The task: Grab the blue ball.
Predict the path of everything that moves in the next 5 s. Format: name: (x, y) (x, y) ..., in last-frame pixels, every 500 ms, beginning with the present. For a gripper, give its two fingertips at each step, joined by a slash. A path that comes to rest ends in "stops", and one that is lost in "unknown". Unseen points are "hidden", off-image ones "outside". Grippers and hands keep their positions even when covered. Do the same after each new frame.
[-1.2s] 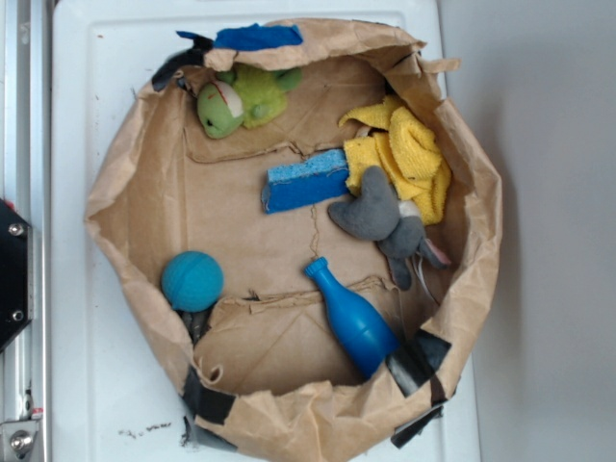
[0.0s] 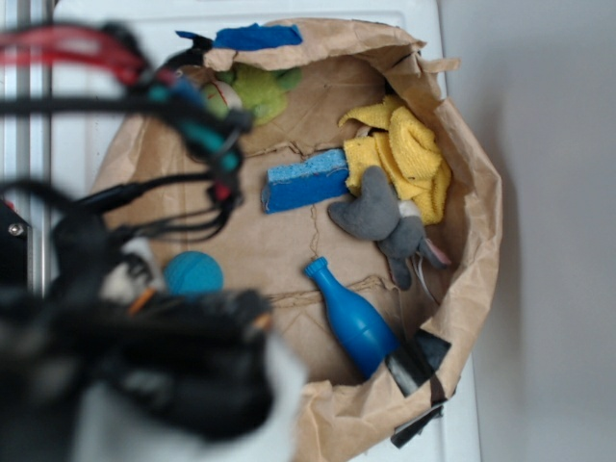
blue plastic bottle: (355, 322) (355, 322) (355, 322) (355, 322) (355, 322) (355, 322) (355, 322) (355, 322) (354, 323) (348, 327) (340, 332)
robot's right gripper: (188, 247)/(253, 379) (221, 194)/(277, 314) (222, 193)/(277, 313) (207, 202)/(254, 299) (205, 208)/(244, 294) (211, 203)/(247, 289) (211, 218)/(245, 304) (198, 233)/(227, 316) (213, 233)/(236, 299) (224, 245)/(239, 289) (226, 249)/(238, 286)

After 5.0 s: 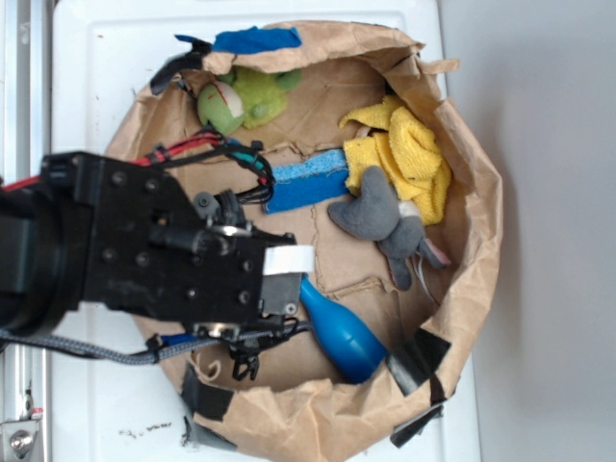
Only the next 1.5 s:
blue plastic bottle: (340, 332) (341, 331) (347, 329) (353, 326)
robot's right gripper: (226, 249)/(238, 286) (227, 253)/(240, 289) (241, 220)/(257, 257) (245, 181)/(264, 220)

